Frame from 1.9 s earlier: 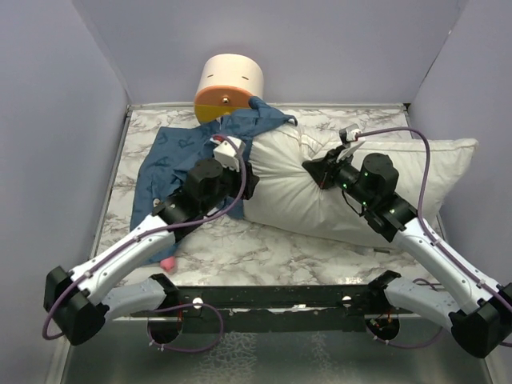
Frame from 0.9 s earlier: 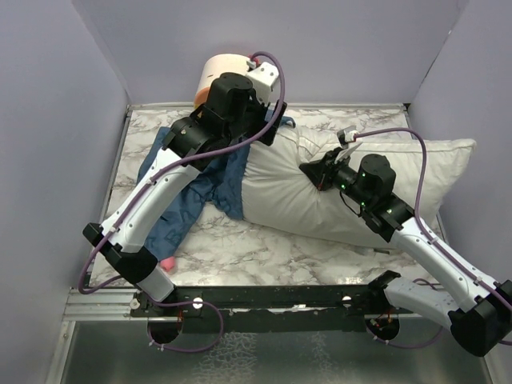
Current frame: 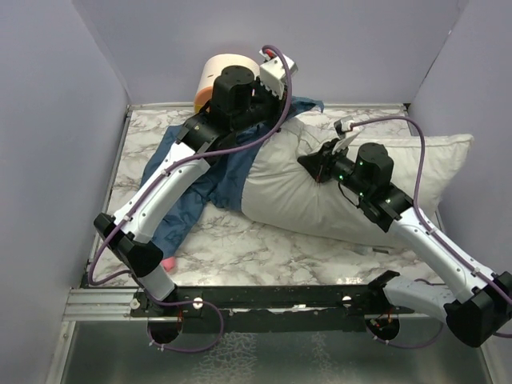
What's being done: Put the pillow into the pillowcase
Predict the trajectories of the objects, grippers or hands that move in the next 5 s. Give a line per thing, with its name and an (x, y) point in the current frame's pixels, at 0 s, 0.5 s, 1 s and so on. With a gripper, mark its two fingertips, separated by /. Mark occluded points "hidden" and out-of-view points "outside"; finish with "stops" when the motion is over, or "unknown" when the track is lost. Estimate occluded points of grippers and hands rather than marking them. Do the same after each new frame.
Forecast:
white pillow: (342, 182) (339, 182) (336, 183) (334, 184) (334, 183) (326, 181) (321, 183) (324, 180) (319, 166) (318, 158) (318, 152)
blue pillowcase: (204, 176) (204, 178) (204, 181) (205, 181) (208, 178) (207, 176) (205, 176) (207, 173) (202, 167) (203, 164) (203, 162)
robot's left gripper: (296, 108)/(296, 108) (314, 112)/(314, 112) (293, 137)/(293, 137) (283, 134)/(283, 134) (277, 110)/(277, 110) (285, 106)/(285, 106) (301, 119)/(301, 119) (286, 107)/(288, 107) (256, 62)/(273, 58) (221, 131)/(237, 130) (212, 202)/(227, 195)
robot's right gripper: (298, 158)/(299, 158) (294, 135)/(296, 134) (286, 157)/(292, 154) (287, 143)/(311, 121) (281, 152)/(303, 133) (275, 139)/(277, 138) (273, 158)/(275, 156) (273, 159)/(287, 147) (277, 172)/(286, 151) (272, 196)/(282, 182) (275, 183)/(293, 175)

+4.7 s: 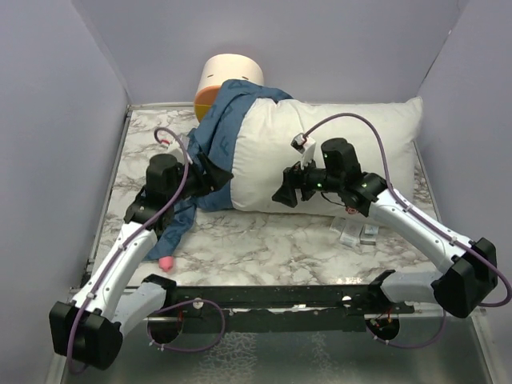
white pillow: (318, 157) (318, 149) (318, 148) (318, 149) (318, 149) (318, 150) (319, 149) (321, 148) stops
blue pillowcase: (204, 164) (203, 161) (202, 160) (201, 161) (199, 165) (199, 166) (201, 170) (205, 183) (205, 188) (201, 186) (200, 184)
robot's left gripper: (218, 179)/(232, 174) (214, 199)/(229, 193) (215, 194)/(233, 191) (209, 200)/(228, 194) (193, 169)/(211, 157) (191, 170)/(211, 162) (230, 181)/(236, 181) (244, 192)/(253, 192) (230, 191)/(243, 186) (248, 210)/(266, 207) (229, 229)/(249, 221)
robot's right gripper: (273, 197)/(286, 185) (274, 165)/(294, 160) (266, 156)/(286, 146) (278, 186)/(294, 166) (331, 144)/(360, 144) (344, 142)/(370, 151) (349, 159)/(364, 164) (327, 147)/(341, 145) (297, 200)/(304, 190) (288, 238)/(293, 220) (296, 230)/(309, 225)

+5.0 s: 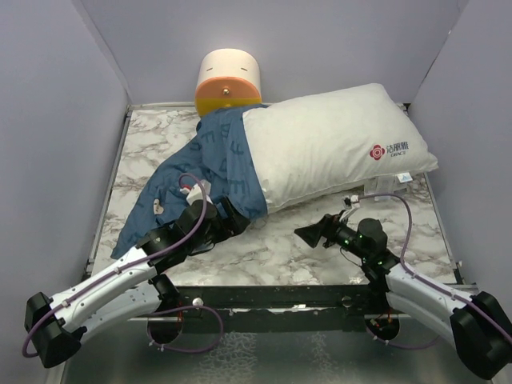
white pillow: (323, 147) (323, 147) (325, 146) (336, 152) (338, 152) (329, 144) (324, 140) (323, 140) (323, 140) (327, 145) (336, 152)
blue pillowcase: (200, 184) (200, 185) (202, 191) (213, 205) (217, 207) (207, 203) (209, 200) (210, 200) (208, 199) (207, 192) (208, 181)
robot's left gripper: (229, 228)/(249, 221) (228, 208)/(250, 205) (242, 202)/(246, 201) (250, 178)/(250, 178) (237, 161)/(237, 161) (195, 140)/(213, 134) (230, 186)/(243, 175) (239, 169)/(252, 155) (245, 148)/(245, 148) (262, 129)/(262, 129) (261, 102)/(261, 102)
robot's right gripper: (296, 229)/(309, 225) (300, 201)/(312, 210) (298, 190)/(300, 192) (310, 163)/(311, 163) (286, 138)/(287, 138) (277, 127)/(278, 127) (272, 123)/(273, 123) (272, 122)/(273, 123) (272, 124)/(273, 124) (264, 132)/(265, 132) (280, 125)/(281, 124)

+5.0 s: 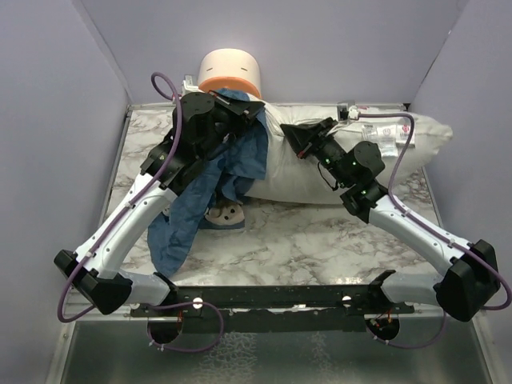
white pillow: (336, 152) (328, 174) (330, 174) (330, 174) (327, 175) (311, 177) (301, 185) (292, 194) (300, 184) (300, 184) (308, 182)
blue pillowcase: (208, 181) (203, 159) (200, 166) (200, 165) (200, 164) (199, 163) (191, 173) (183, 185) (190, 178) (190, 178) (200, 183)
robot's left gripper: (261, 102)/(261, 102) (272, 133)/(272, 133) (257, 144)/(257, 144) (253, 133)/(253, 133) (245, 134)/(245, 134) (253, 114)/(253, 114) (256, 113)/(256, 113) (202, 114)/(225, 107) (195, 162)/(221, 163) (211, 154)/(219, 153) (249, 144)/(249, 144)
robot's right gripper: (280, 125)/(281, 124) (262, 137)/(263, 137) (255, 147)/(271, 137) (269, 142)/(291, 114) (275, 156)/(283, 147) (278, 141)/(279, 140) (267, 148)/(268, 146) (256, 151)/(274, 133) (282, 197)/(291, 172) (279, 204)/(290, 183) (283, 198)/(302, 185)

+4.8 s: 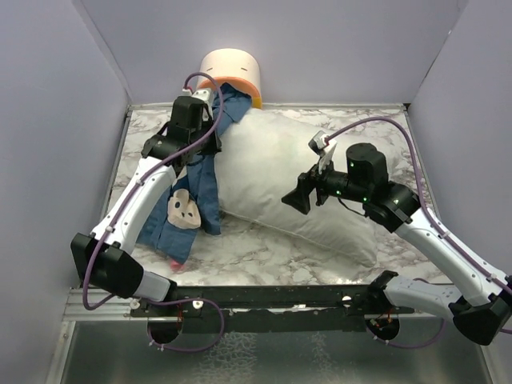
white pillow: (300, 184) (320, 179) stops
blue pillowcase: (192, 176) (213, 194) (206, 196) (206, 193) (205, 186) (204, 175) (204, 172) (204, 175) (203, 177) (206, 178) (208, 175)
robot's left gripper: (221, 143)/(221, 143) (274, 167)/(274, 168) (234, 158)/(258, 159) (160, 177)/(189, 169) (163, 163)/(163, 163) (115, 108)/(140, 101) (153, 129)/(176, 121) (211, 145)/(232, 140) (221, 136)/(241, 138) (264, 109)/(264, 109) (289, 117)/(305, 111)
robot's right gripper: (282, 198)/(298, 180) (281, 200)/(297, 190) (277, 198)/(288, 181) (247, 195)/(257, 187) (241, 187)/(241, 187) (253, 183)/(254, 183) (258, 181)/(260, 180) (264, 182)/(275, 173) (291, 175)/(307, 168) (304, 167)/(321, 163) (307, 171)/(324, 167)

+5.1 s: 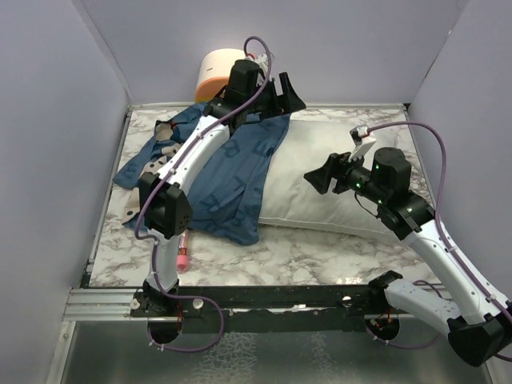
white pillow: (320, 178) (320, 178) (320, 177) (320, 176) (326, 169) (330, 168) (330, 168) (330, 168) (330, 169) (316, 199) (308, 211)
blue pillowcase: (208, 174) (208, 170) (207, 167) (206, 165) (205, 165) (206, 166) (206, 166) (208, 167) (210, 168) (196, 193) (190, 202)
robot's left gripper: (283, 110)/(302, 105) (232, 176)/(254, 179) (235, 233)/(261, 239) (247, 225)/(247, 225) (255, 209)/(255, 209) (260, 207)/(260, 207) (261, 209)/(261, 209) (265, 213)/(265, 213) (267, 200)/(267, 200) (265, 164)/(265, 164) (260, 146)/(260, 146)
robot's right gripper: (305, 174)/(322, 168) (295, 197)/(304, 182) (295, 212)/(304, 199) (304, 210)/(317, 198) (329, 159)/(356, 158) (351, 169)/(379, 174) (366, 177)/(397, 184) (357, 180)/(381, 185) (359, 169)/(361, 169) (363, 144)/(364, 144) (357, 146)/(368, 157)

